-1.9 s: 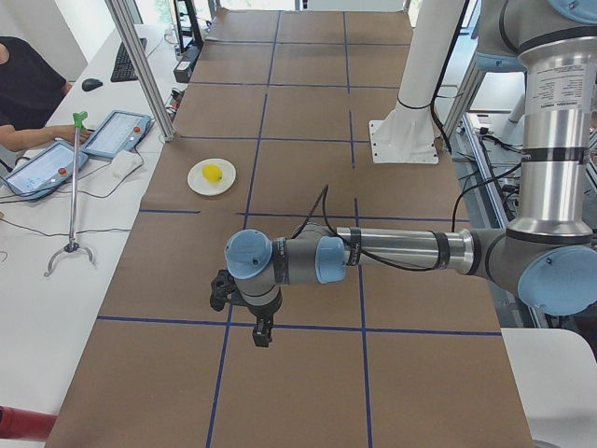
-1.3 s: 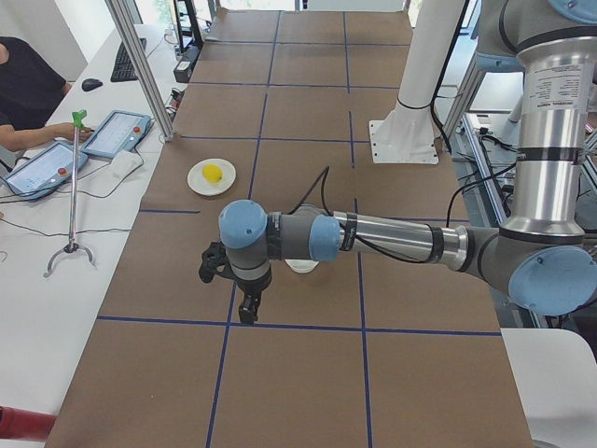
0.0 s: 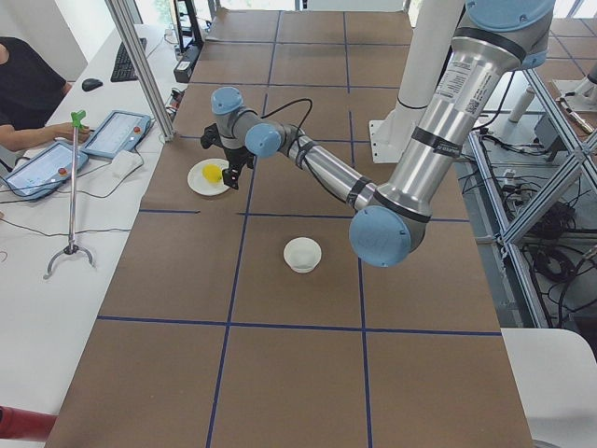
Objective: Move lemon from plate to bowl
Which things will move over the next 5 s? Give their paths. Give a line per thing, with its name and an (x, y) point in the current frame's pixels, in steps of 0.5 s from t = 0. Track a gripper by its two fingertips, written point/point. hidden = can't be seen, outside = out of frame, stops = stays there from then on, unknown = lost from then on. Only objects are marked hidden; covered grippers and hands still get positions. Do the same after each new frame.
yellow lemon: (212, 173) (212, 173) (212, 173) (212, 173) (212, 173) (212, 173) (211, 173) (216, 176) (251, 203) (287, 230) (297, 241)
black robot gripper: (234, 189)/(229, 185) (224, 184)/(219, 180) (214, 179)/(209, 175) (205, 176)/(201, 171) (207, 179)/(208, 171) (208, 182)/(215, 172) (207, 183)/(215, 171) (211, 187)/(219, 174) (249, 215)/(255, 200) (287, 243)/(291, 227) (298, 254)/(300, 238)

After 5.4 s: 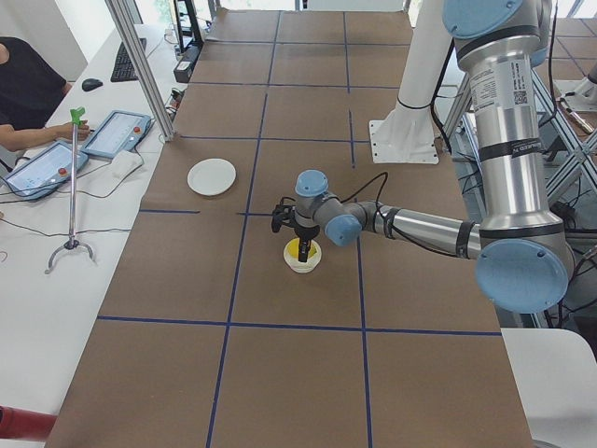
yellow lemon: (301, 248) (302, 253) (303, 257) (304, 260) hidden hidden hidden (304, 260) hidden hidden hidden
black robot gripper: (302, 261)/(304, 245) (281, 265)/(284, 253) (260, 269)/(263, 261) (243, 277)/(247, 273) (254, 310)/(257, 305) (265, 343)/(268, 338) (267, 348)/(270, 343) (264, 335)/(267, 330) (267, 335)/(270, 330) stops

